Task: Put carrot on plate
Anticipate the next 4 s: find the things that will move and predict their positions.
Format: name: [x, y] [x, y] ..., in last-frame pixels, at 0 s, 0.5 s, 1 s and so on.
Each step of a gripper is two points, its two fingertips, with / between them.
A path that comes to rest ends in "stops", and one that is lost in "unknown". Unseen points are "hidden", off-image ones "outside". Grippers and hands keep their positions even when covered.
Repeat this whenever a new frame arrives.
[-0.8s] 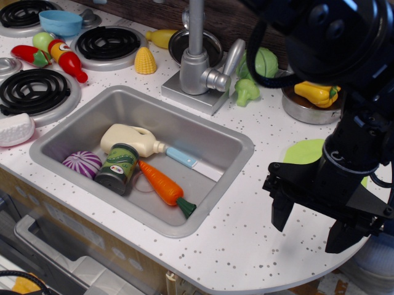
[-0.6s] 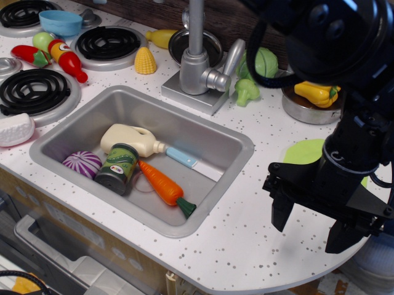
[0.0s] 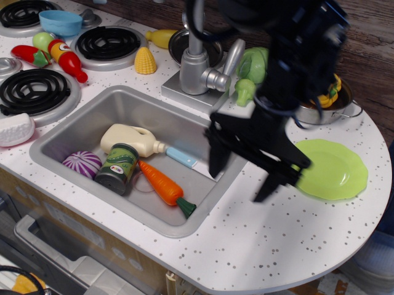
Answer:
orange toy carrot: [166, 187] [166, 187] [166, 187] [166, 187] [166, 187] [171, 188] [179, 175] [199, 146] [266, 159]
black robot gripper: [214, 177]/[257, 201] [175, 145]/[213, 165] [163, 146]/[205, 149] [159, 169]/[197, 166] [155, 192]/[189, 184] [155, 198]/[185, 189] [161, 178]/[190, 173] [178, 147]/[210, 147] [244, 158]/[280, 163]

